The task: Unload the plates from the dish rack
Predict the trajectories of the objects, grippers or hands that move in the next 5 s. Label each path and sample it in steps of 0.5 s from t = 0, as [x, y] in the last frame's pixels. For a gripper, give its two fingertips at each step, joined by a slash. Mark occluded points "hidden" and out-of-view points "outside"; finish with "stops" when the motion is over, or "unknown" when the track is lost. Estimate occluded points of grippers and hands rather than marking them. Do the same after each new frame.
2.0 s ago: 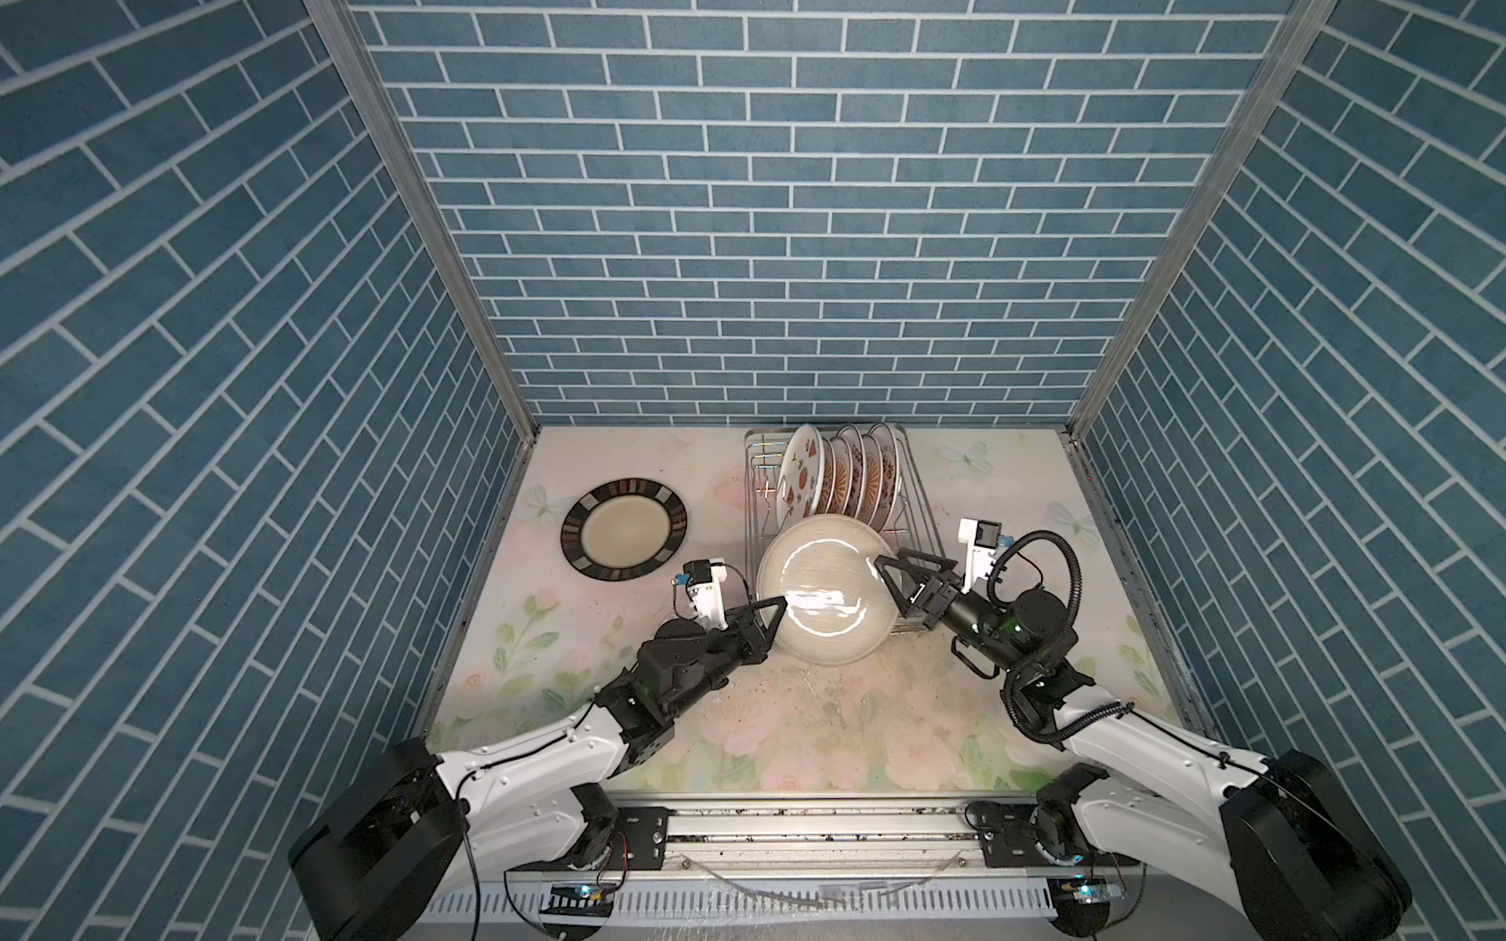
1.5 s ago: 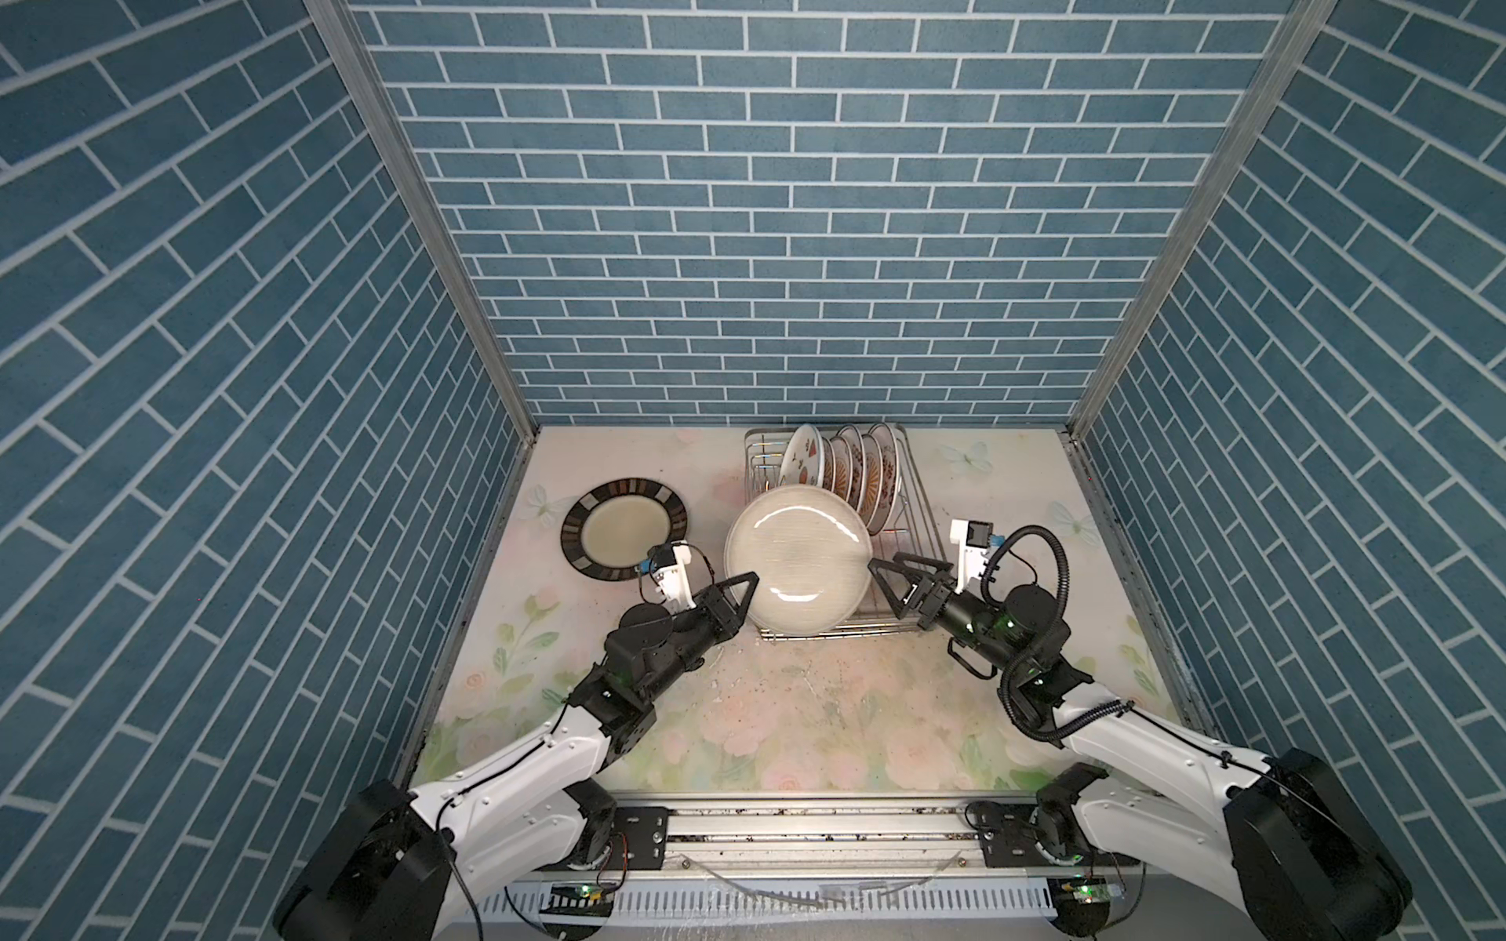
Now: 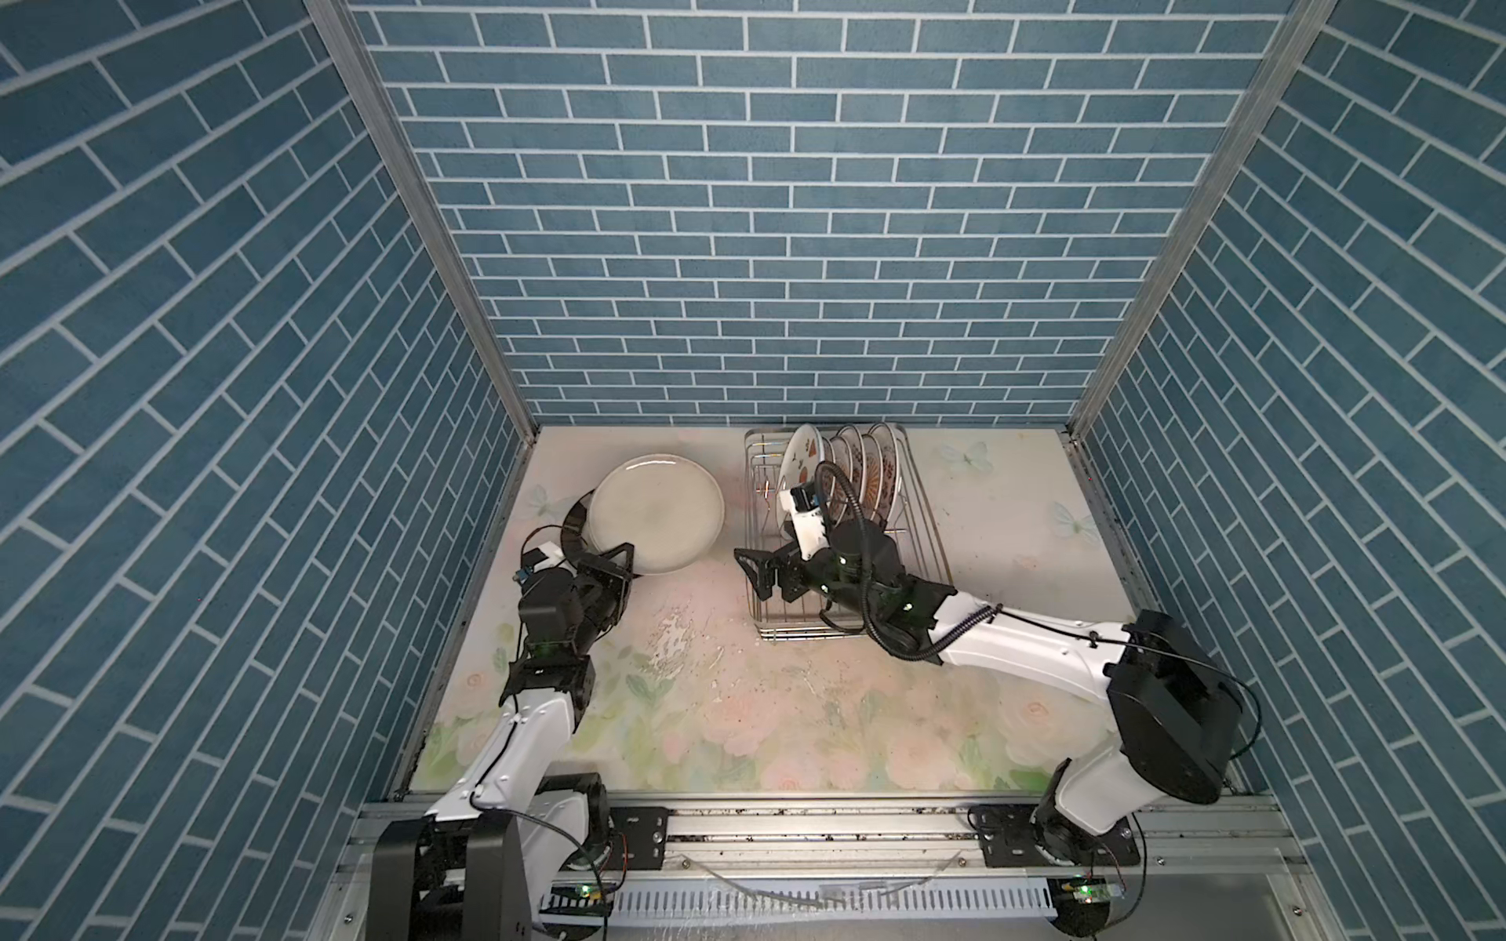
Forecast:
plain cream plate: [654, 513] [636, 513] [625, 516] stops
robot's left gripper: [630, 550]/[630, 545] [610, 556]/[611, 551] [599, 548]/[600, 542] [597, 546]/[598, 541] [601, 553]/[602, 548] [602, 552]/[603, 546] [599, 546]/[601, 540] [598, 561]/[603, 547] [592, 561]/[601, 538] [583, 563]/[593, 540] [575, 565]/[587, 541]
robot's right gripper: [736, 553]/[784, 527] [701, 549]/[750, 521] [678, 547]/[725, 518] [665, 555]/[712, 526] stops

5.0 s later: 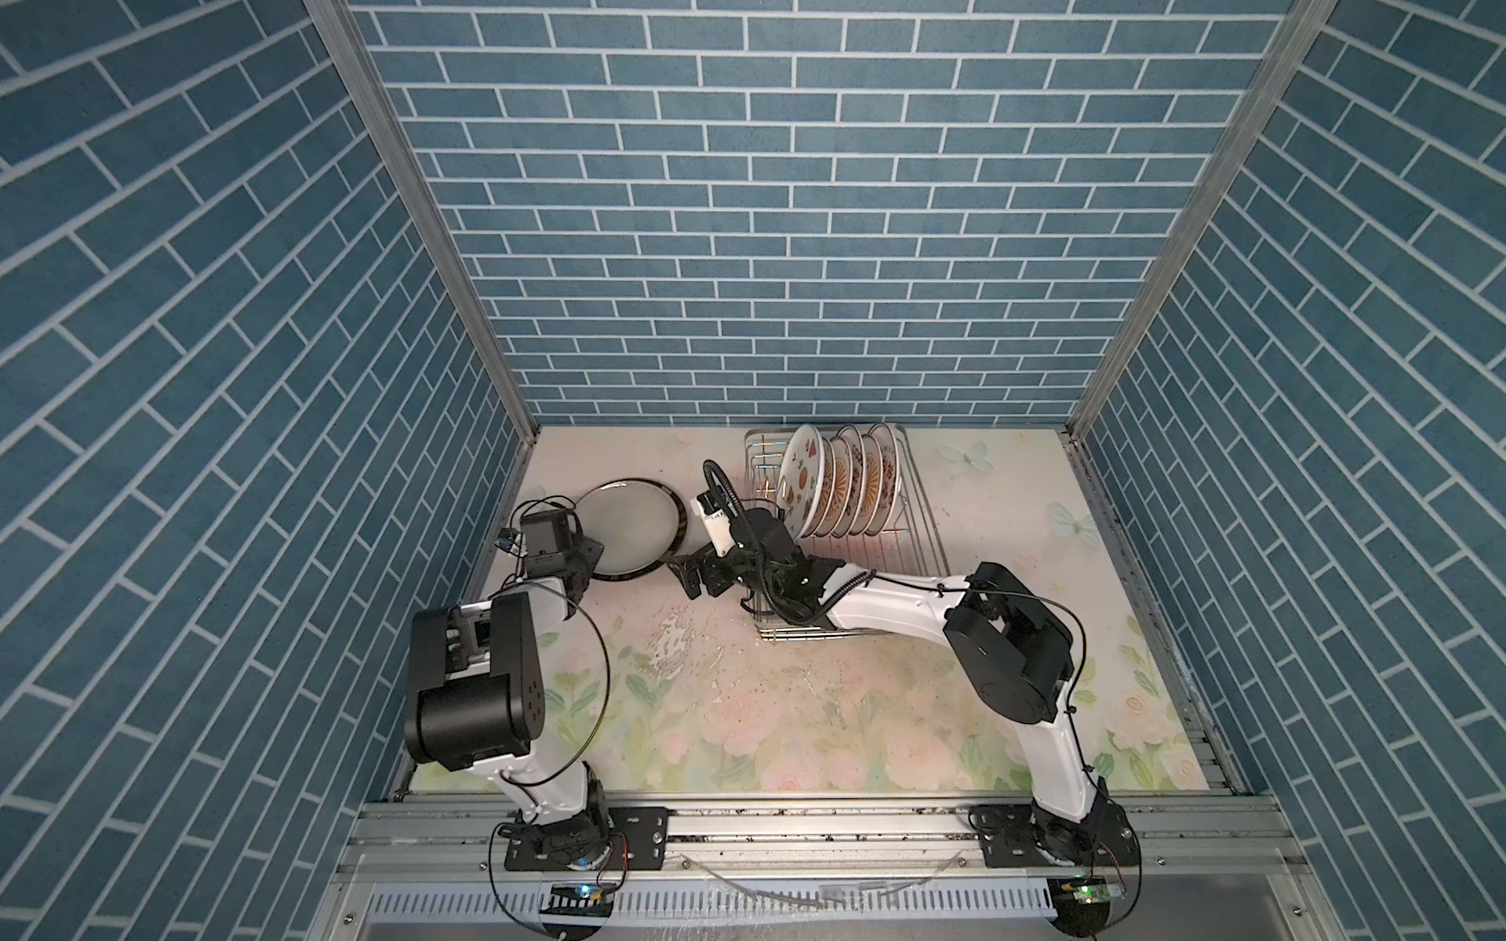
robot's left gripper: [575, 565]/[587, 541] [565, 572]/[577, 548] [587, 565]/[613, 532] [651, 576]/[695, 550] [724, 560]/[765, 557] [743, 560]/[784, 561] [743, 565]/[785, 560] stops
robot's right gripper: [665, 563]/[711, 532] [667, 577]/[712, 541] [691, 585]/[738, 543] [752, 568]/[808, 531] [822, 563]/[883, 534] [826, 515]/[882, 501] [813, 473]/[846, 468] [802, 457]/[823, 453] stops

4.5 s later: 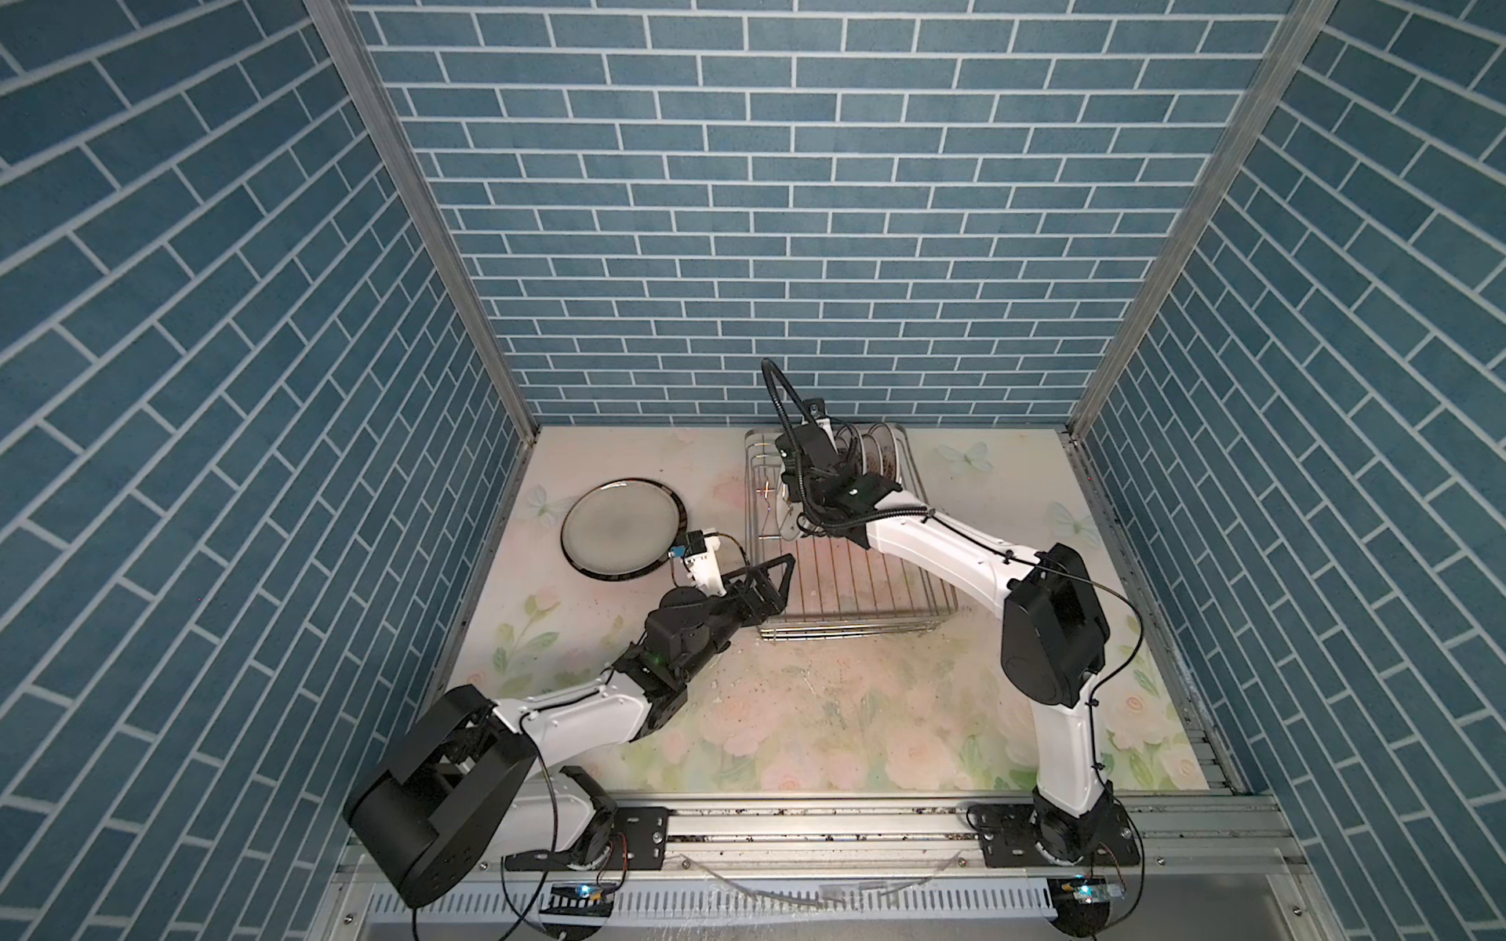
white watermelon-pattern plate: [800, 480] [798, 480] [798, 480] [789, 479] [779, 476] [771, 474] [768, 471] [769, 466] [777, 468] [790, 476] [811, 490]
robot's right gripper: [813, 457]/[824, 456] [814, 457]/[824, 456] [818, 455]/[825, 455] [815, 455]/[822, 455] [803, 455]/[810, 454] [795, 455]/[802, 453] [791, 445]/[798, 443] [792, 440]/[798, 437] [795, 438]/[801, 435] [802, 441]/[809, 439] [859, 453]/[866, 452]

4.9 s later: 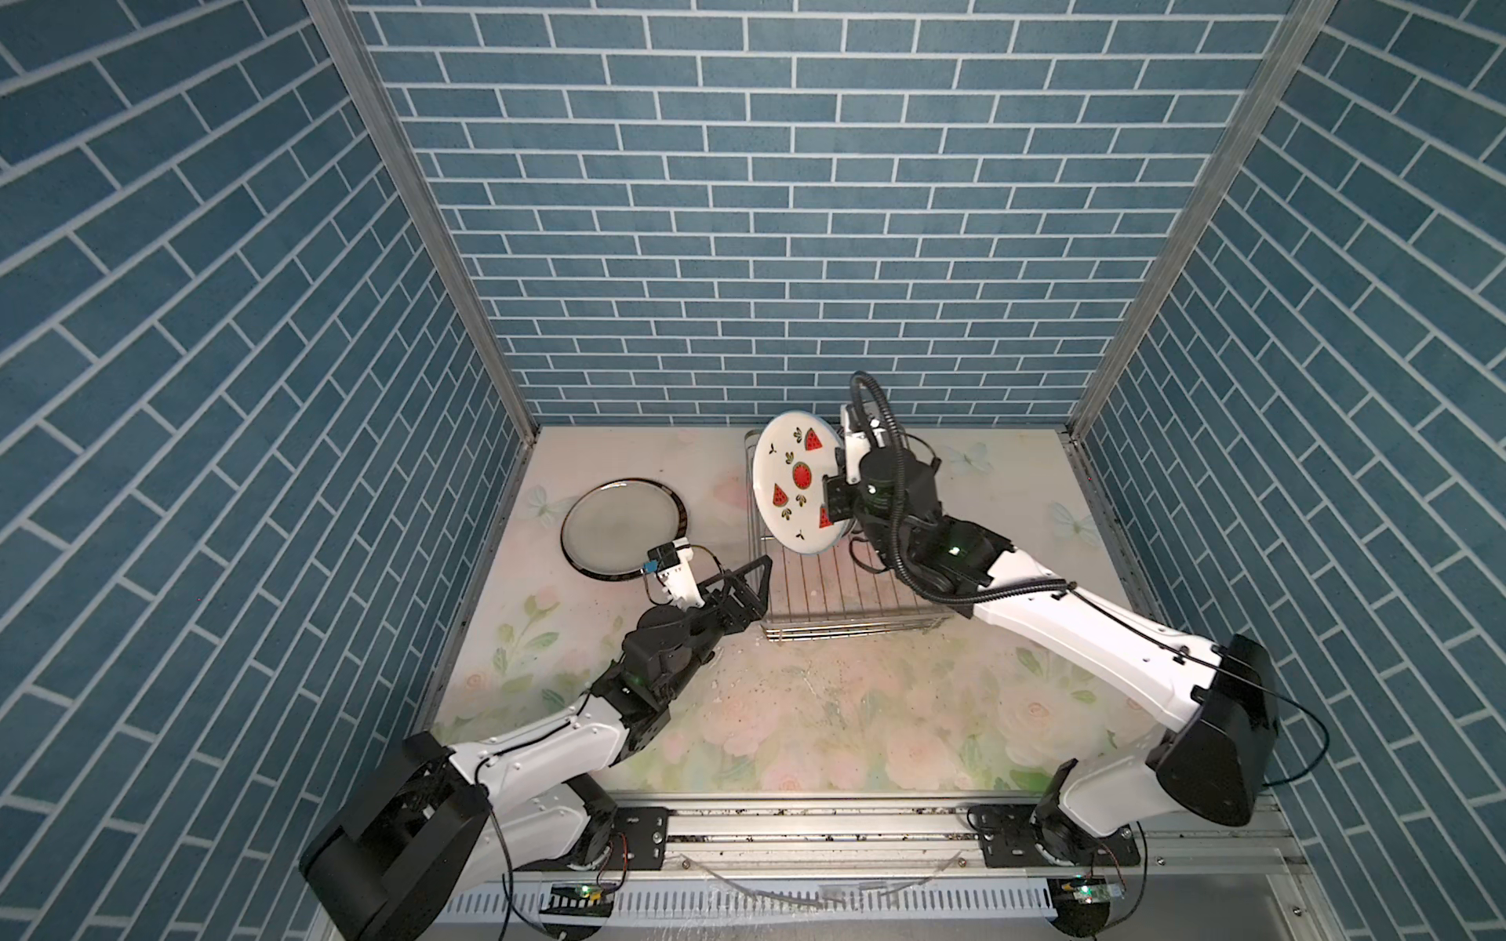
white watermelon-pattern plate: [800, 482] [844, 519] [838, 546] [828, 547] [835, 548] [840, 549] [840, 552] [836, 553] [822, 549] [794, 534] [752, 516]
robot's left gripper: [733, 572]/[769, 560] [739, 581]/[772, 575] [760, 581]/[789, 578] [779, 580]/[790, 578] [793, 576]/[798, 574] [799, 577]/[802, 575] [799, 575]/[802, 574] [794, 575]/[796, 573] [779, 575]/[781, 573] [756, 559]/[757, 557] [710, 544]/[711, 541]
robot's right gripper: [837, 450]/[845, 448] [898, 496]/[903, 497] [896, 523]/[899, 525] [886, 524]/[888, 526] [892, 528]/[895, 529] [893, 531]/[897, 532] [879, 542]/[897, 544] [865, 543]/[893, 545] [862, 537]/[891, 539] [857, 538]/[886, 539] [838, 550]/[868, 544]

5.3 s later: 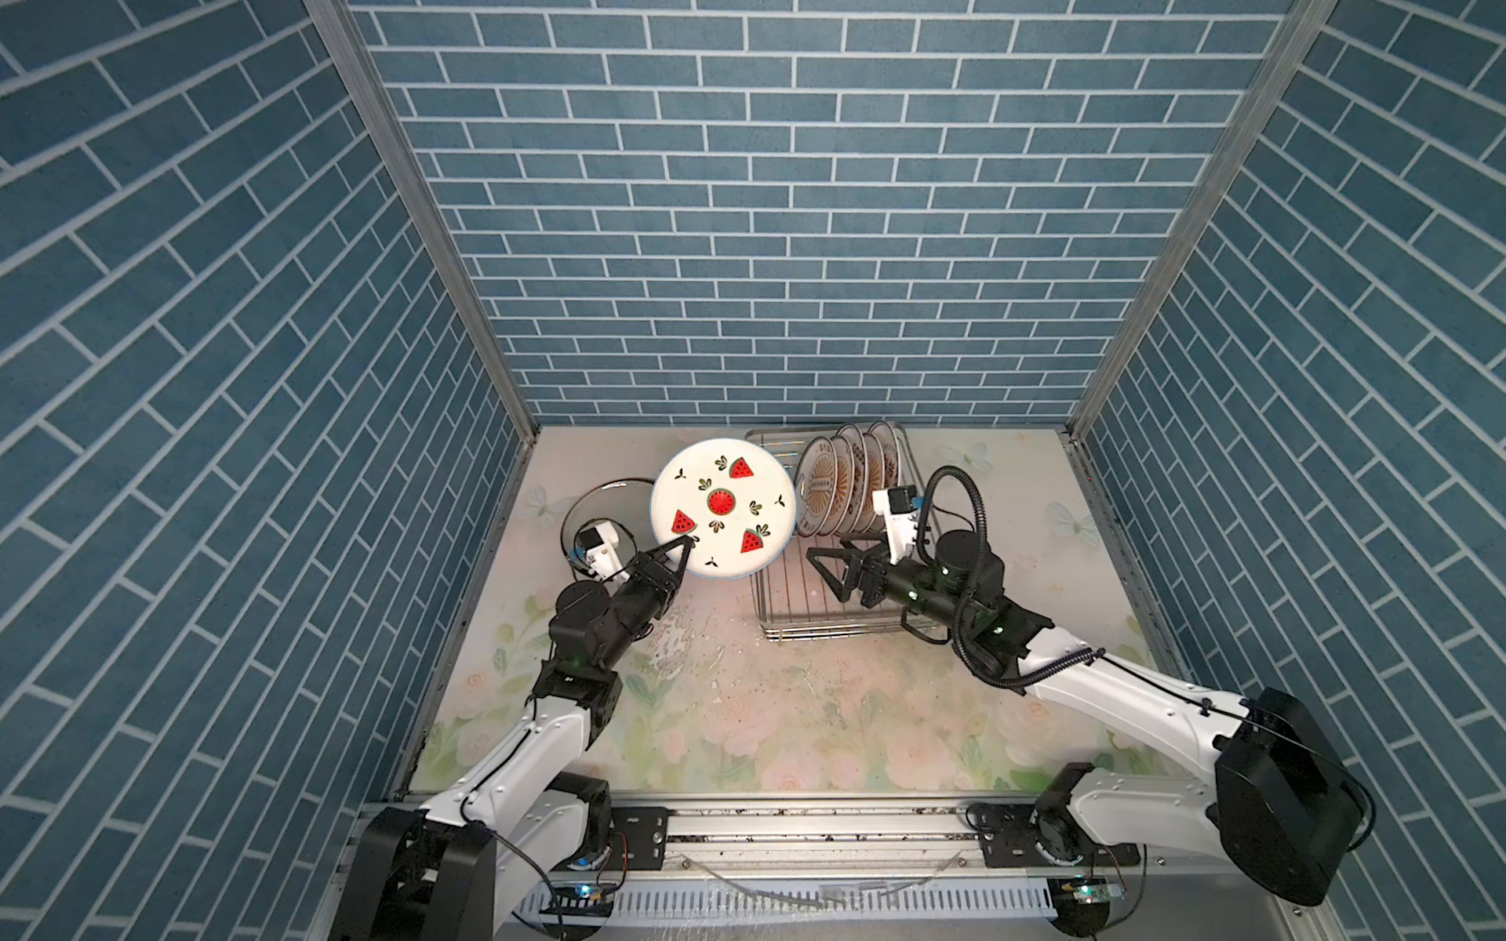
white watermelon-pattern plate: [722, 506] [679, 512] [638, 518] [620, 523] stops
robot's left gripper: [688, 541]/[689, 538] [650, 547]/[651, 543] [615, 555]/[616, 550] [596, 557]/[596, 552] [587, 555]/[588, 550] [587, 560]/[588, 554] [590, 559]/[590, 554] [585, 550]/[587, 542] [587, 559]/[590, 544] stops
robot's right gripper: [810, 552]/[841, 538] [766, 551]/[799, 533] [723, 547]/[758, 525] [696, 533]/[738, 508] [677, 538]/[717, 510] [663, 543]/[702, 516] stops

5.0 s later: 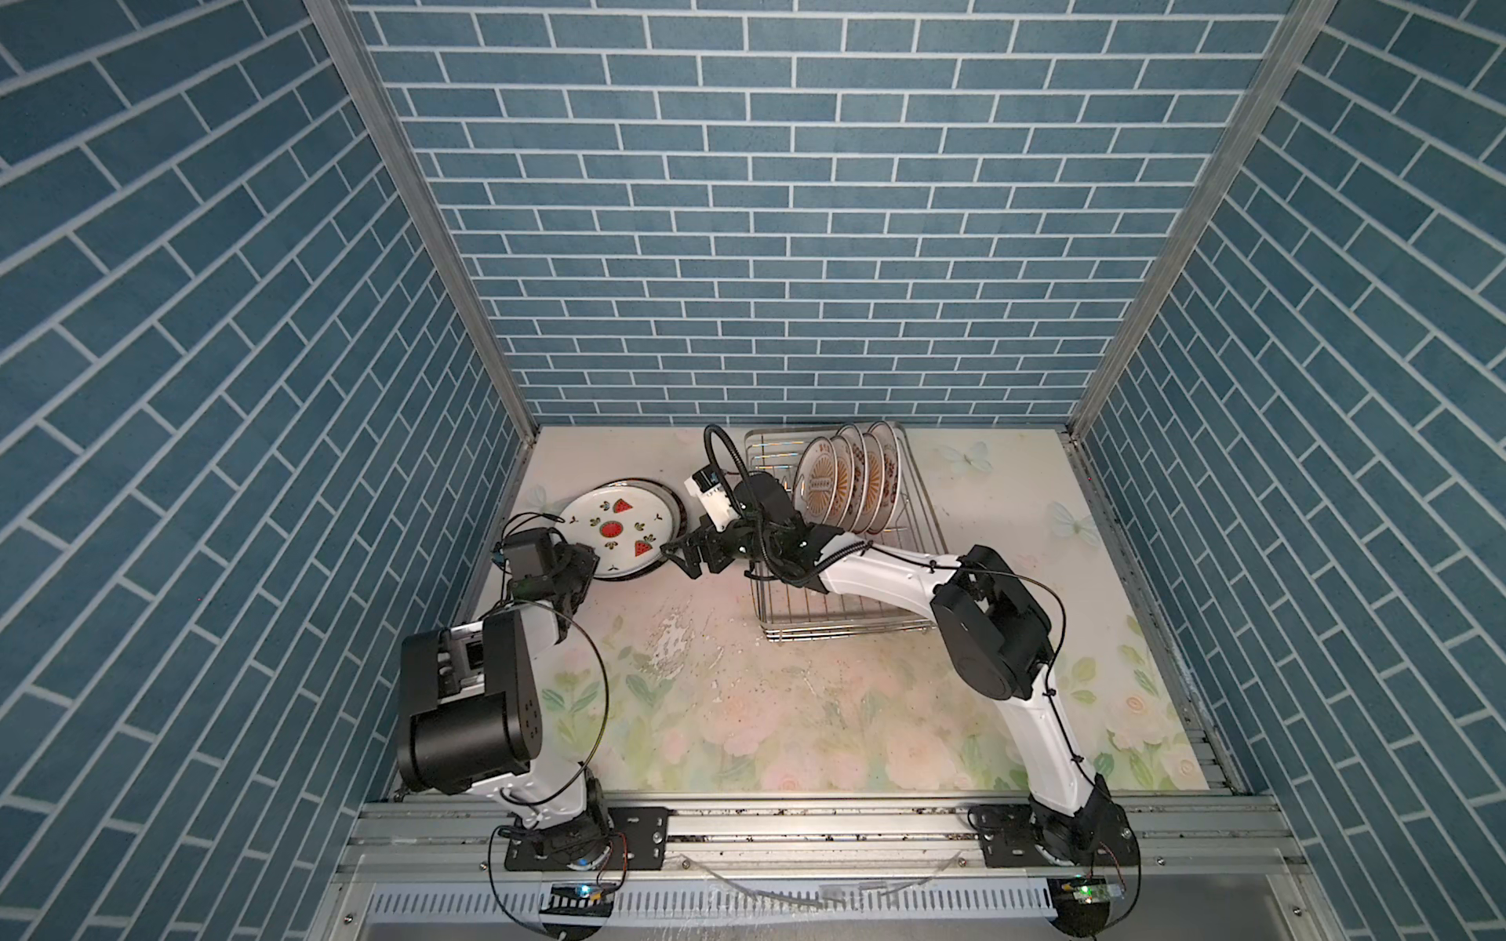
robot's left gripper: [581, 567]/[589, 548] [574, 565]/[583, 545] [575, 561]/[584, 540] [567, 554]/[579, 528] [564, 552]/[590, 506] [618, 548]/[656, 522] [726, 566]/[774, 562] [792, 558]/[840, 558] stops
robot's right gripper: [660, 551]/[697, 523] [660, 552]/[697, 524] [660, 552]/[697, 524] [658, 556]/[694, 527] [650, 575]/[687, 536] [713, 571]/[758, 531] [797, 569]/[851, 537] [873, 554]/[927, 545] [884, 552]/[934, 546] [881, 527]/[938, 520] [868, 485]/[906, 479]

